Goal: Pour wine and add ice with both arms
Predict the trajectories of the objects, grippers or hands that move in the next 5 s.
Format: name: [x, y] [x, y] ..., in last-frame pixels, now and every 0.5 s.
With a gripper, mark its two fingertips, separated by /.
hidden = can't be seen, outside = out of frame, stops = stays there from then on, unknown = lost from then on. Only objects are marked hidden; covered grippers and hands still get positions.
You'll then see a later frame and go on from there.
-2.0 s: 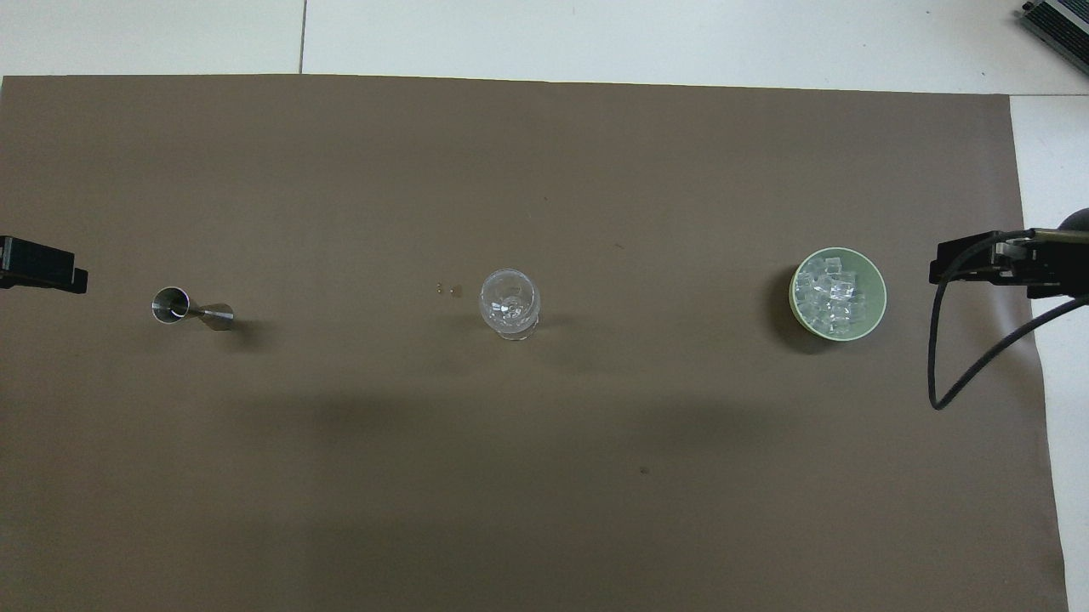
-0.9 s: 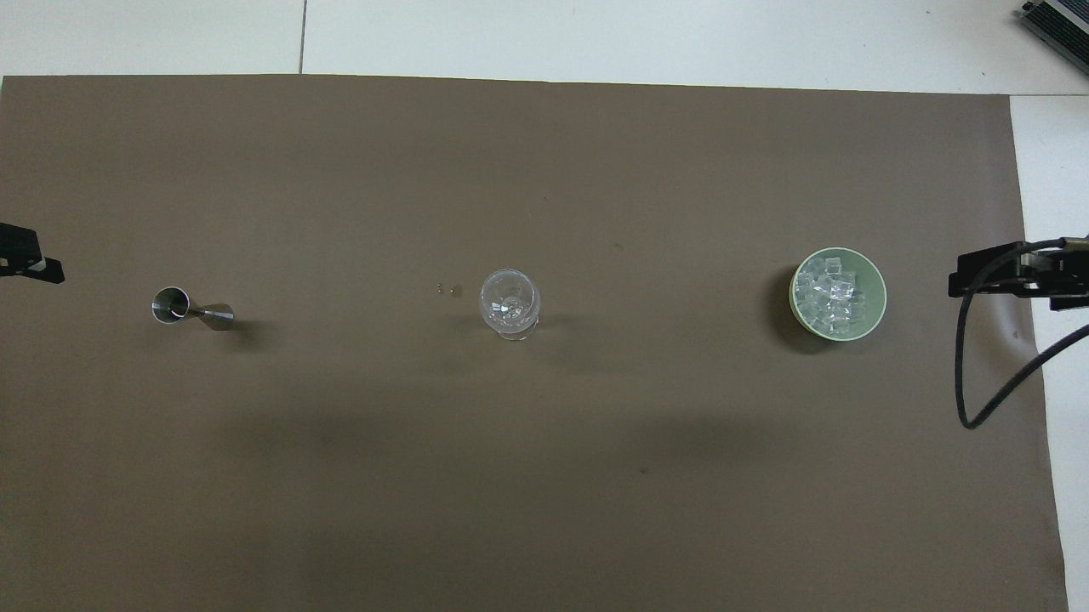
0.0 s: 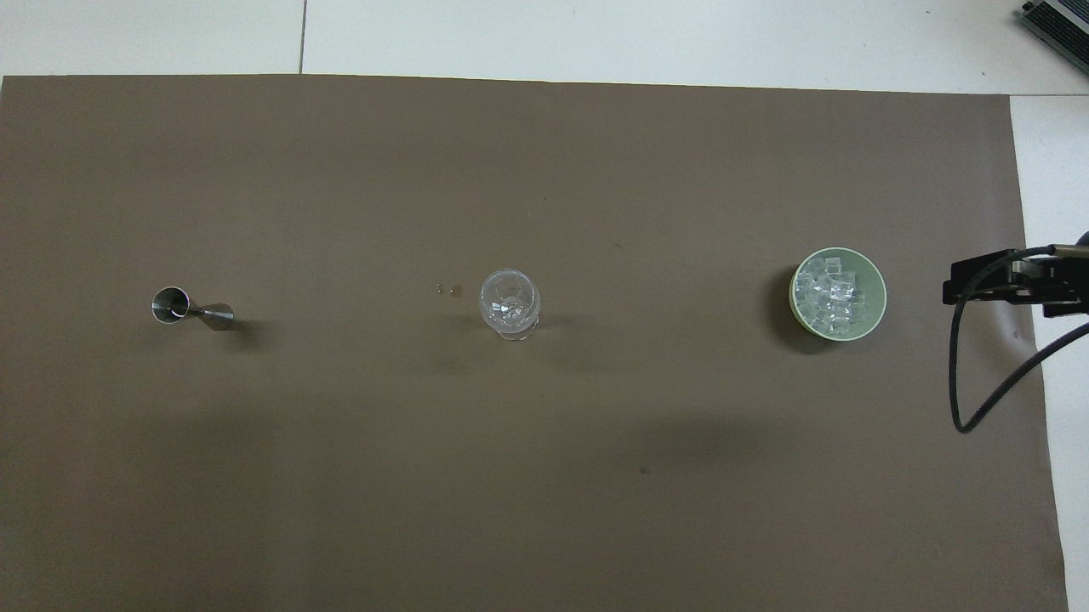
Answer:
robot's left gripper: outside [14, 297]/[5, 383] outside/[13, 392] [29, 315]/[57, 386] [57, 318]/[88, 383] [89, 304]/[118, 369] [92, 301]/[123, 365] [100, 298]/[130, 362] [96, 303]/[128, 365] [112, 313]/[143, 369] [130, 310]/[162, 363]

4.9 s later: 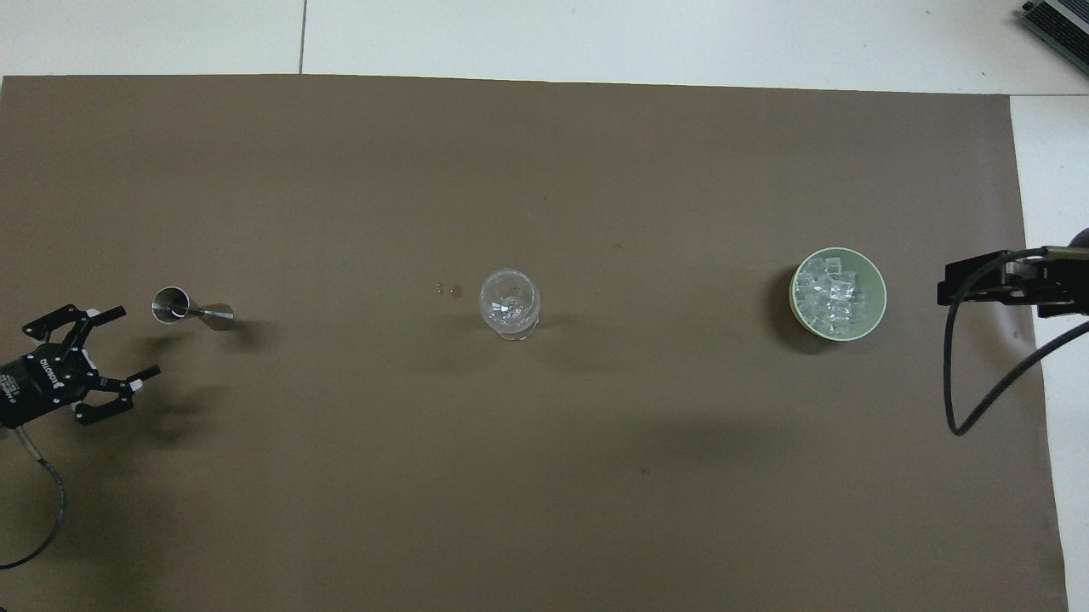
robot's left gripper: [123, 311]/[155, 365] [141, 307]/[175, 357] [155, 298]/[191, 347] [166, 300]/[202, 347] [171, 302]/[207, 349] [171, 297]/[208, 344] [177, 295]/[214, 342] [185, 295]/[218, 338] [186, 294]/[217, 333] stops

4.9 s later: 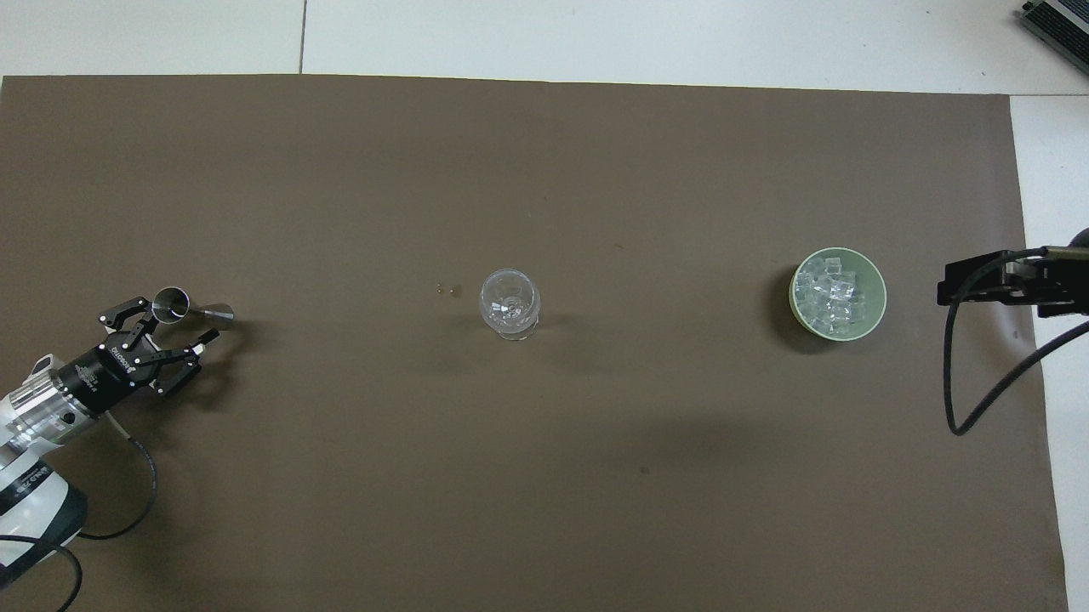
steel jigger: [192, 311] [192, 311] [193, 312] [194, 312] [202, 296] [220, 267] [230, 255] [294, 237] [341, 227] [365, 229] [378, 231]
robot's left gripper: [188, 295]/[215, 328] [191, 296]/[215, 325] [200, 302]/[210, 314] [201, 302]/[209, 312] [203, 288]/[212, 298] [227, 259]/[235, 270] [252, 237]/[261, 248] [294, 224]/[303, 237] [348, 221]/[358, 234] [361, 223]/[370, 236] [385, 227]/[394, 240]

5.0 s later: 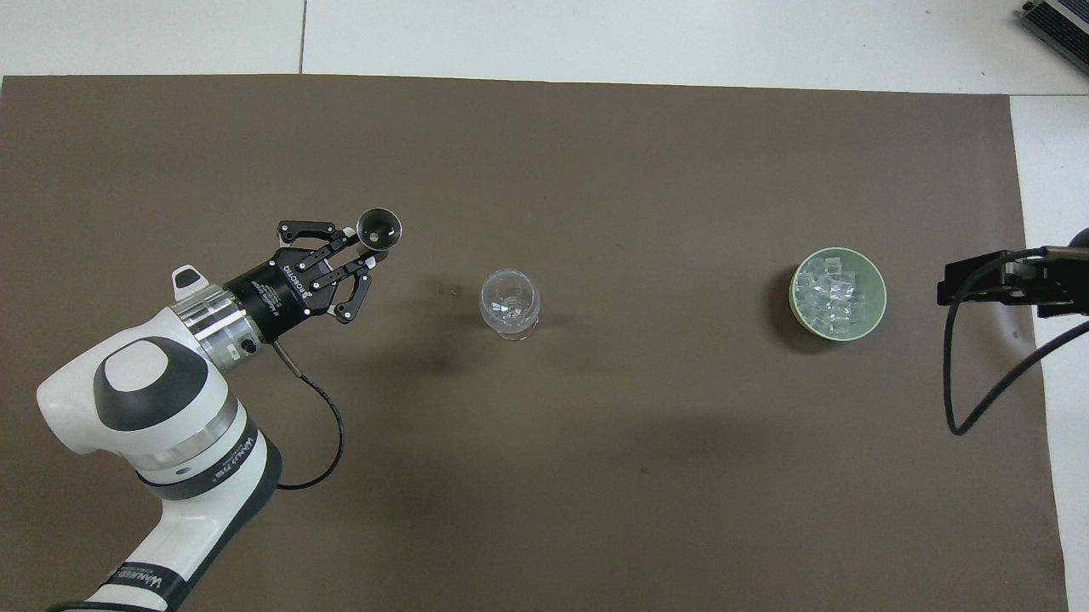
steel jigger: [378, 231] [407, 236] [434, 247] [440, 247] [446, 249] [454, 254] [462, 258] stops
robot's left gripper: [385, 227]/[394, 240] [399, 228]/[408, 242] [419, 237]/[427, 250] [425, 234]/[433, 248] [435, 238]/[442, 252] [442, 240]/[449, 254] [451, 244]/[457, 259] stops

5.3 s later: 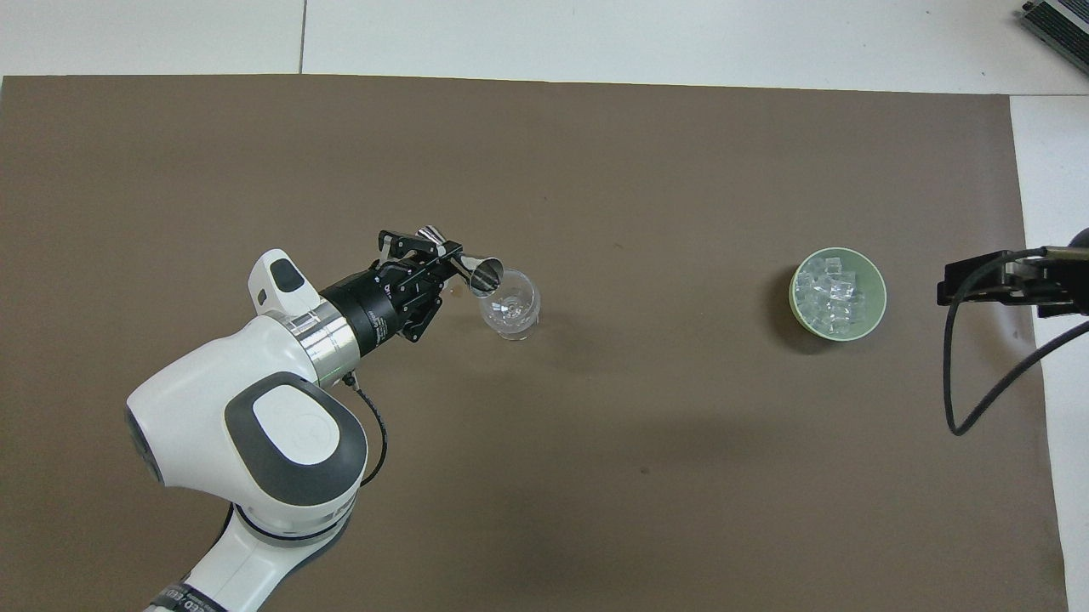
robot's left gripper: [455, 244]/[457, 258] [453, 241]/[454, 255] [455, 241]/[455, 255] [458, 241]/[458, 255] [455, 239]/[455, 253] [458, 239]/[458, 252] [458, 237]/[457, 250] [463, 236]/[460, 249] [465, 234]/[461, 246] [464, 228]/[459, 240] [475, 228]/[469, 238]

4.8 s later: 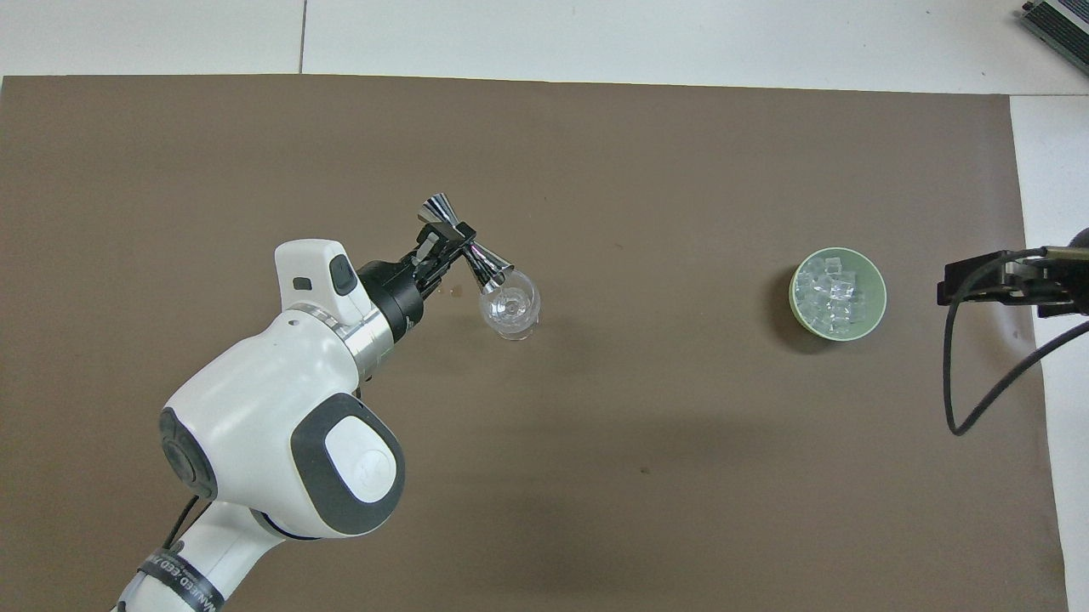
steel jigger: [468, 241] [475, 240] [477, 237] [478, 233] [477, 231] [408, 216] [246, 221] [139, 248] [119, 279] [128, 287] [129, 289]
robot's left gripper: [468, 227]/[462, 238] [479, 226]/[472, 236] [482, 222]/[473, 231] [482, 218]/[473, 226] [481, 218]/[472, 226] [409, 193]/[404, 205] [228, 192]/[232, 209] [124, 241]/[132, 258] [129, 263]/[138, 278] [139, 278]/[148, 291] [140, 281]/[149, 293]

